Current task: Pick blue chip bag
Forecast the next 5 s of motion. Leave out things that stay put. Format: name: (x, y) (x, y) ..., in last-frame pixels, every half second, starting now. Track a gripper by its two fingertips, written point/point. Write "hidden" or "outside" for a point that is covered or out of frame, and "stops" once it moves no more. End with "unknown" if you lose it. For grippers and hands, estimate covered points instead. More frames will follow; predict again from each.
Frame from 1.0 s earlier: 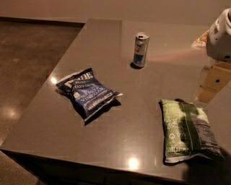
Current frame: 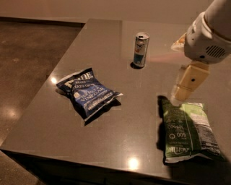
blue chip bag: (88, 93) (88, 93) (88, 93) (88, 93) (88, 93) (88, 93) (88, 93) (88, 91) (90, 89) (99, 80) (102, 69)
robot gripper: (175, 104)/(173, 48) (149, 105)/(152, 52) (123, 106)/(131, 55) (108, 111)/(117, 63) (95, 118)/(105, 72) (91, 121)/(101, 77) (90, 121)/(99, 79) (94, 111)/(99, 89) (99, 102)/(100, 94) (103, 87)/(104, 82) (106, 75)/(107, 71)

